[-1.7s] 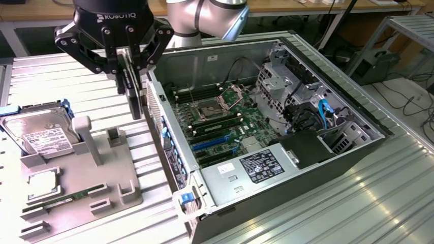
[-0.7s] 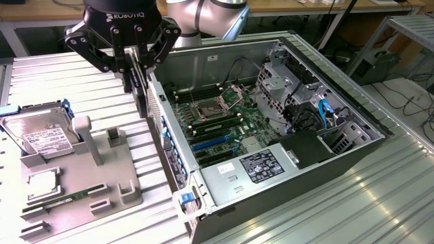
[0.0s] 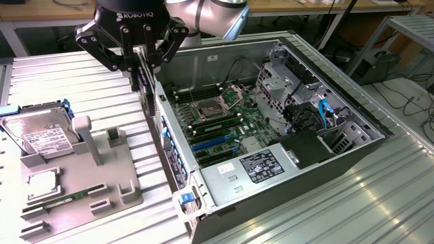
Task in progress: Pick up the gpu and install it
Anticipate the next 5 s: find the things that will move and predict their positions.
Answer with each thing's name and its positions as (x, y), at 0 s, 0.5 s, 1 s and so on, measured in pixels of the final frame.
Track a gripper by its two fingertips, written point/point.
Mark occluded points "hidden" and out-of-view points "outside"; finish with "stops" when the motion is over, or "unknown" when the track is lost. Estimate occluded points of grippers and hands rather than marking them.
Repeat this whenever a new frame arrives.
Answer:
graphics card with black fan: (144, 76) (150, 75) (156, 74) (162, 73) (167, 72) (174, 71) (179, 70) (184, 70) (190, 69) (194, 68) (197, 67)
gripper: (150, 86)/(138, 88) (155, 85)/(143, 88) (160, 84)/(149, 87) (165, 84)/(154, 86) (171, 83)/(160, 85) (177, 82)/(166, 84) (181, 81)/(171, 83) (187, 80)/(177, 82) (191, 79)/(181, 81) (195, 78)/(185, 80) (198, 78)/(188, 80)

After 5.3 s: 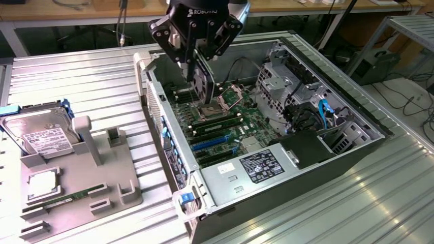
graphics card with black fan: (199, 67) (205, 66) (210, 65) (213, 65) (216, 64) (219, 64) (222, 64) (224, 63) (227, 63) (230, 62) (233, 62)
gripper: (200, 78)/(190, 79) (205, 77)/(195, 78) (210, 76)/(200, 78) (213, 75)/(203, 77) (216, 75)/(207, 77) (219, 74)/(209, 76) (221, 74)/(212, 76) (223, 74)/(214, 75) (225, 73)/(216, 75) (230, 73)/(221, 74) (232, 72)/(224, 74)

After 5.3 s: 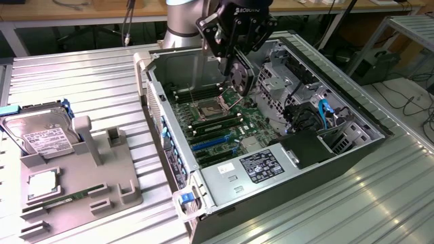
graphics card with black fan: (235, 62) (238, 61) (241, 61) (244, 60) stops
gripper: (234, 72)/(225, 73) (236, 71)/(227, 73) (239, 71)/(231, 73) (244, 70)/(236, 72) stops

